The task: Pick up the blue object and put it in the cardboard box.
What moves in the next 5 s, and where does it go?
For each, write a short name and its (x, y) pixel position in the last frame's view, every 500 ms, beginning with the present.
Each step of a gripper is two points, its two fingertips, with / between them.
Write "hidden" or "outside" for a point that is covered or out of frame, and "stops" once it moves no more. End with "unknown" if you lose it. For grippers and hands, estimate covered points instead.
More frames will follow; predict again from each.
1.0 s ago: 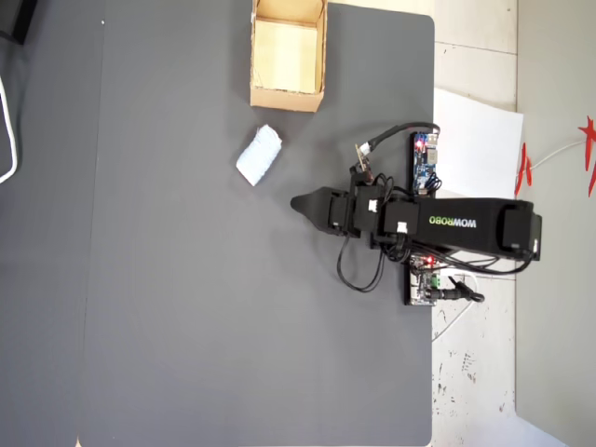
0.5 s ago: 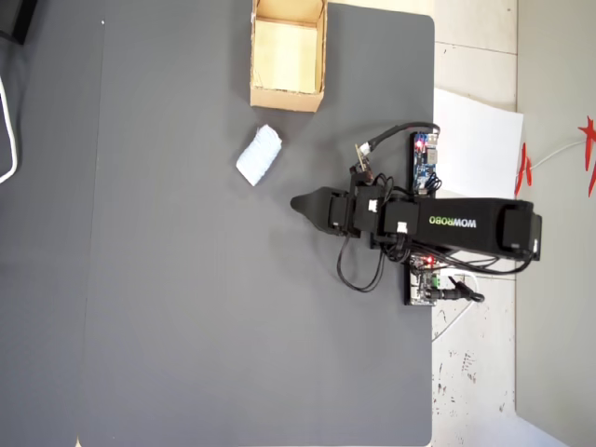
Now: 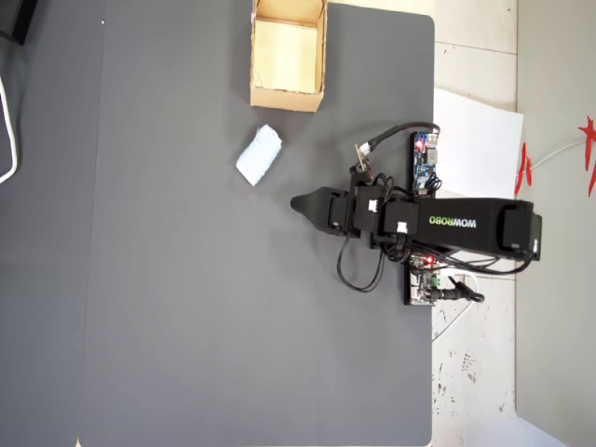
light blue thread spool: (259, 155) (259, 155) (259, 155) (259, 155) (259, 155) (259, 155) (259, 155) (259, 155) (261, 154) (270, 115) (279, 76)
black robot gripper: (292, 203)/(294, 205) (292, 203)/(294, 205) (292, 203)/(294, 205) (292, 203)/(294, 205) (290, 198)/(297, 208) (278, 183)/(293, 207) (255, 163)/(276, 195) (245, 136)/(266, 171) (250, 142)/(268, 168) (262, 99)/(277, 131) (274, 56)/(285, 95)

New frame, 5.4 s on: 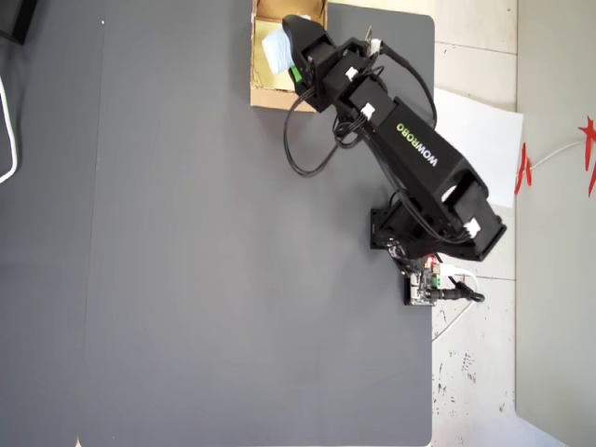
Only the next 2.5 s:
light blue thread spool: (287, 45) (287, 64) (287, 56) stops
black robot gripper: (284, 21)/(292, 66) (283, 31)/(289, 76) (264, 129)/(274, 155) (279, 199)/(284, 205) (287, 215)/(291, 217) (289, 215)/(293, 217)

